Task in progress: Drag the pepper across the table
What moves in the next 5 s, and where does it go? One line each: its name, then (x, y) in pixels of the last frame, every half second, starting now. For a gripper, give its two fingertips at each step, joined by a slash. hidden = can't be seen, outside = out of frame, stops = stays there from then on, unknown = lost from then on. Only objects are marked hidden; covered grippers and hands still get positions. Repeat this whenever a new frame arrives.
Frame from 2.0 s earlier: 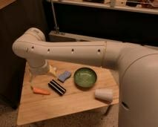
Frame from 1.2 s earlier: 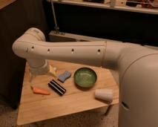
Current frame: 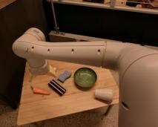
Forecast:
orange carrot-shaped pepper: (40, 91) (40, 91) (40, 91) (40, 91) (40, 91) (40, 91) (40, 91) (41, 91) (40, 92) (39, 94) (39, 94)
robot's right gripper: (53, 78)/(30, 82) (55, 73)/(33, 82) (56, 73)/(37, 82) (55, 73)/(37, 82) (49, 78)/(34, 88) (41, 80)/(29, 91) (40, 80)/(29, 92) (40, 83)/(28, 95) (39, 85)/(28, 97) (36, 89)/(31, 94) (35, 90)/(31, 94)

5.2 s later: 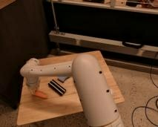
robot's right gripper: (35, 90)/(31, 95) (36, 90)/(32, 94) (36, 90)/(32, 95) (37, 89)/(30, 96) (38, 87)/(28, 98) (39, 85)/(29, 95) (39, 87)/(28, 97) (38, 88)/(28, 99) (38, 89)/(28, 99) (35, 91)/(30, 97) (36, 91)/(31, 97)

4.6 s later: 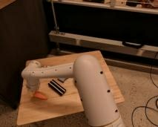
orange carrot-shaped pepper: (39, 95) (41, 95) (42, 96) (43, 96) (44, 97) (45, 98) (47, 99) (49, 100) (51, 100) (54, 101) (56, 102)
robot's right gripper: (35, 91)/(30, 97) (37, 91)/(32, 96) (38, 90)/(33, 95) (39, 91)/(34, 96) (40, 92)/(35, 97) (41, 93)/(36, 98) (43, 93)/(38, 99) (45, 93)/(40, 99) (47, 94)/(42, 99) (49, 95)/(44, 100) (51, 96)/(46, 102)

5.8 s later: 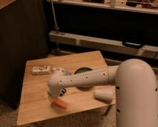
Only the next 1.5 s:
orange carrot-shaped pepper: (59, 104) (61, 104) (63, 105) (65, 105)
robot's right gripper: (53, 99)/(51, 101) (55, 98)/(53, 101) (57, 99)/(55, 101) (60, 100)/(57, 102)

